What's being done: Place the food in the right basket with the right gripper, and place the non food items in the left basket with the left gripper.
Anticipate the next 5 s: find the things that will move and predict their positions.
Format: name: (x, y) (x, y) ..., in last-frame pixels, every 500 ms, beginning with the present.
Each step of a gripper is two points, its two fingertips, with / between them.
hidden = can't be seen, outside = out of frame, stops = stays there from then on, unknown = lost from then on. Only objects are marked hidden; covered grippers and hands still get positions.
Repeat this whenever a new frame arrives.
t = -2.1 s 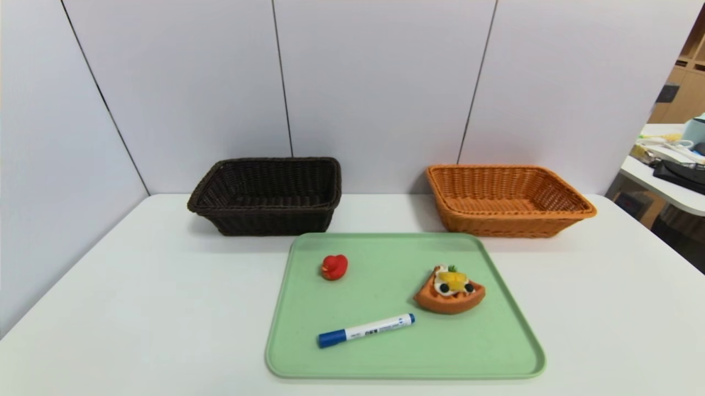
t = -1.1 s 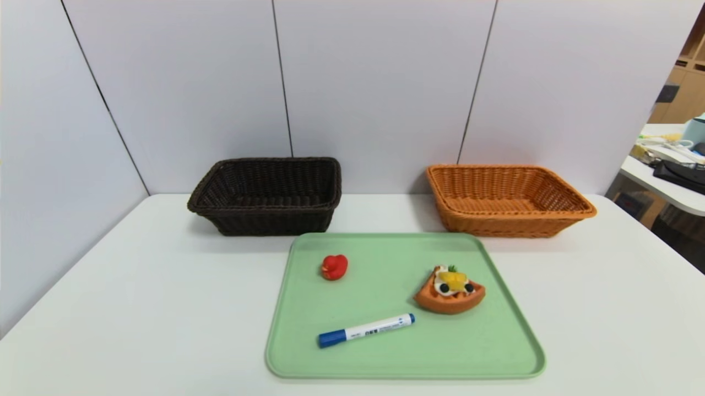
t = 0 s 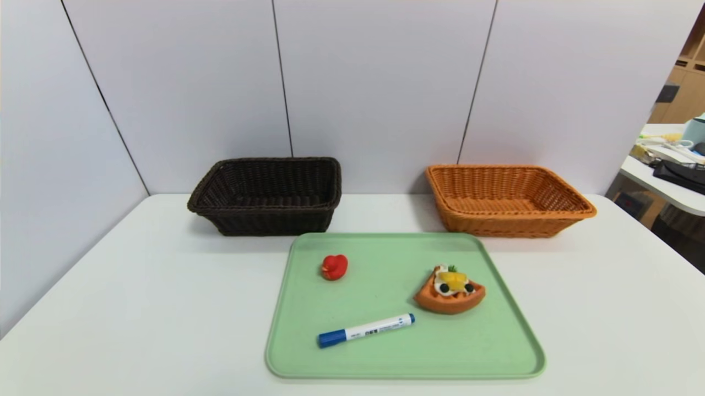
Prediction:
robot's left gripper: outside outside outside outside (28, 262)/(101, 272) (76, 276)/(141, 285) (84, 279)/(148, 290) (87, 284)/(151, 295) (95, 291)/(157, 303) stops
robot's right gripper: outside outside outside outside outside (642, 272)/outside (602, 267)/(666, 253) (561, 269)/(625, 254) (525, 288)/(584, 268) (500, 283)/(560, 267) (485, 280)/(547, 263)

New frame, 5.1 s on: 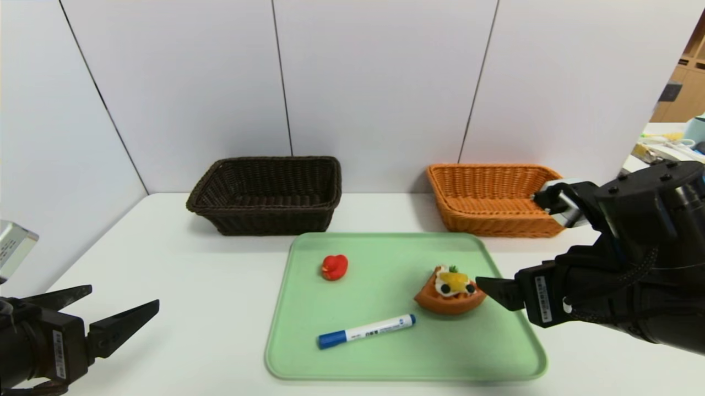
robot's left gripper: (91, 295)/(155, 307) (86, 295)/(151, 307) (84, 296)/(150, 307) (82, 297)/(148, 308) (81, 299)/(148, 310) (78, 300)/(146, 310) (77, 302)/(145, 312) (78, 304)/(145, 314) (78, 306)/(146, 316) stops
robot's right gripper: (485, 281)/(548, 263) (499, 291)/(568, 274) (496, 304)/(565, 284) (470, 293)/(532, 270) (461, 300)/(520, 276) (447, 287)/(505, 265) (441, 285)/(498, 263) (437, 283)/(493, 263) (434, 293)/(484, 268) (457, 301)/(490, 263) (458, 303)/(484, 261)

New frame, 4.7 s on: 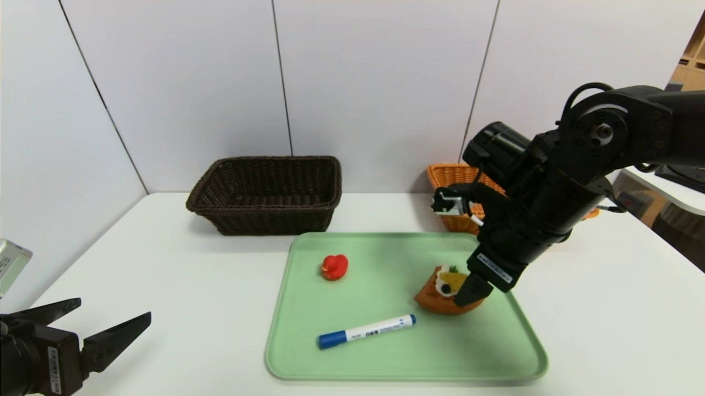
toy waffle slice with fruit topping: (449, 290) (449, 290) (449, 290) (449, 290) (449, 291) (446, 294) (444, 296) (444, 293) (441, 276) (448, 258) (466, 237)
robot's right gripper: (464, 300)/(490, 260) (454, 307)/(479, 264) (448, 313)/(472, 269) (445, 319)/(468, 274) (444, 323)/(467, 279) (446, 320)/(464, 285) (452, 312)/(462, 290) (451, 310)/(462, 289) (449, 297)/(461, 276) (450, 271)/(465, 252) (475, 257)/(492, 236)

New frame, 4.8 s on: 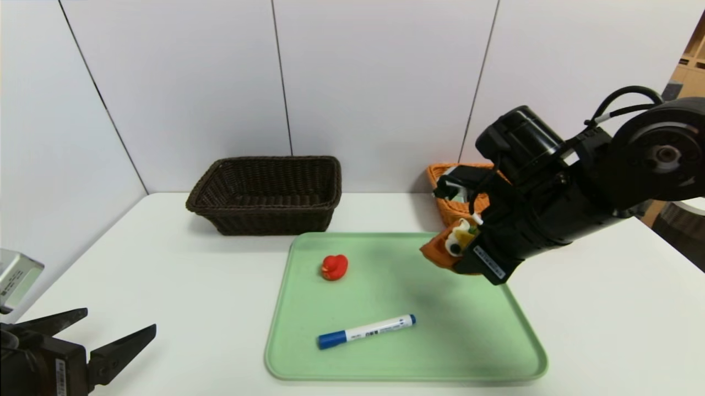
toy waffle slice with fruit topping: (456, 246) (482, 224) (508, 201) (508, 181) (504, 183) (501, 190) (496, 197) (494, 198) (493, 199) (495, 202) (497, 205)
robot's left gripper: (86, 318)/(152, 331) (86, 316)/(152, 329) (87, 317)/(153, 330) (87, 320)/(153, 333) (87, 324)/(153, 337) (87, 330)/(153, 344) stops
robot's right gripper: (464, 266)/(480, 245) (497, 251)/(515, 230) (516, 218)/(537, 202) (511, 194)/(531, 182) (503, 190)/(523, 179) (500, 197)/(518, 187) (497, 205)/(514, 195) (496, 205)/(513, 195) (493, 207)/(515, 194) (489, 208)/(521, 191) (490, 200)/(526, 180)

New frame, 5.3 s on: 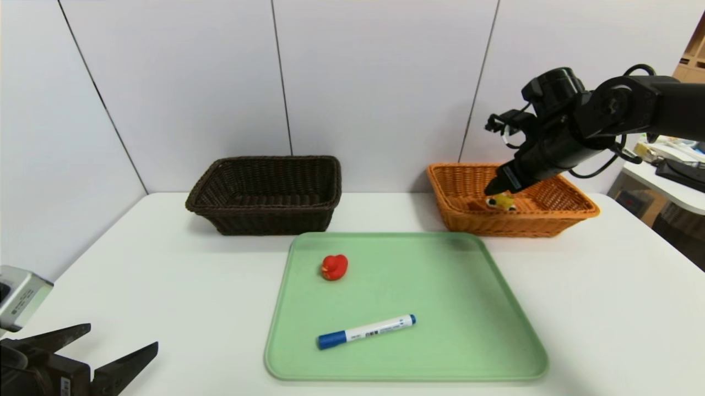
robot's left gripper: (89, 334)/(154, 349) (88, 333)/(153, 348) (83, 337)/(148, 353) (80, 342)/(146, 359) (87, 352)/(151, 372) (112, 334)/(170, 360) (175, 292)/(226, 328) (243, 277)/(291, 314) (281, 269)/(327, 299) (298, 260)/(344, 286) (303, 266)/(348, 290)
robot's right gripper: (494, 191)/(532, 170) (507, 171)/(552, 149) (545, 191)/(600, 170) (601, 270)/(668, 253) (642, 348)/outside (643, 358)/outside (640, 369)/outside (636, 370)/(704, 345) (635, 373)/(703, 348) (633, 377)/(699, 349) (632, 380)/(698, 351)

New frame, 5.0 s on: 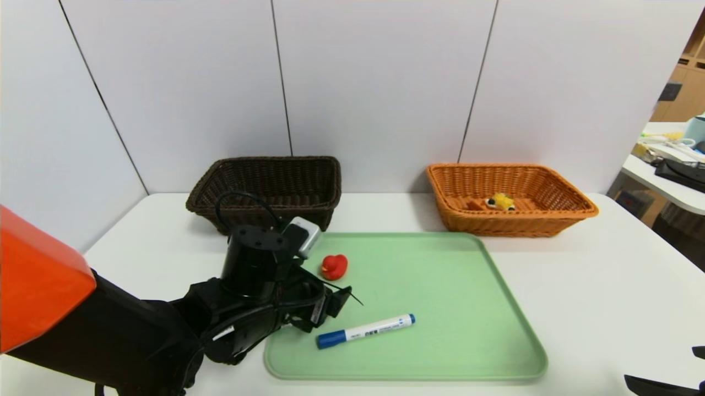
red toy duck: (334, 267) (333, 267) (327, 264) (321, 261) (319, 257) (318, 246) (293, 204) (270, 157) hidden (249, 186) (257, 199)
robot's left gripper: (303, 266)/(348, 290) (312, 260)/(355, 283) (304, 253)/(346, 272) (312, 259)/(333, 268) (314, 258)/(331, 265) (313, 249)/(330, 256) (291, 216)/(309, 223) (258, 153)/(277, 156) (253, 146)/(270, 149) (244, 186)/(260, 190) (251, 198)/(267, 201)
robot's right gripper: (632, 380)/(698, 351) (633, 387)/(698, 356) (633, 388)/(697, 357) (632, 388)/(696, 357) (632, 389)/(695, 357) (632, 390)/(695, 358) (632, 392)/(695, 359) (633, 395)/(696, 361) outside/(696, 365) stops

